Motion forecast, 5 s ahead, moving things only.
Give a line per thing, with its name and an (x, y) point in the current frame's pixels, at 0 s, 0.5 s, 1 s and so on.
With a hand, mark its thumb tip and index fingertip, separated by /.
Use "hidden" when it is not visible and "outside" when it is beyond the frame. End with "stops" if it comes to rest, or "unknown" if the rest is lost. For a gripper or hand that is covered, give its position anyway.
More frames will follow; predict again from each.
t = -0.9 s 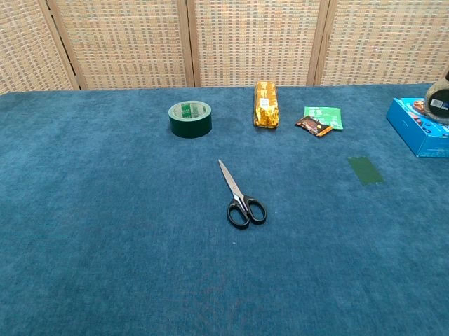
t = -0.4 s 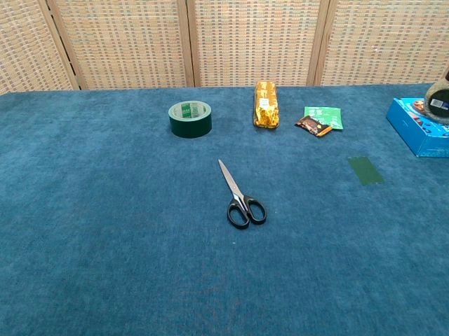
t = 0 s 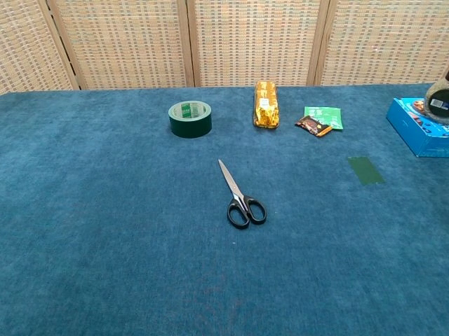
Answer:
right robot hand: outside (388, 153)/(366, 116) (375, 177)/(356, 147) (368, 187)/(351, 161) (365, 186)/(350, 163) (367, 179)/(353, 157) (373, 166)/(360, 143) (368, 178)/(357, 159) (368, 180)/(360, 167) (366, 181)/(360, 174) (369, 179)/(369, 175)

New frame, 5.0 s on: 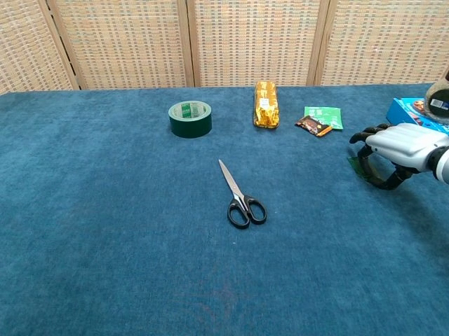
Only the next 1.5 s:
green tape strip: (364, 169) (363, 167) (367, 156) (371, 108)
right robot hand: (369, 179)/(369, 175) (369, 178)/(370, 174) (373, 150)/(370, 147) (384, 100)/(384, 96)

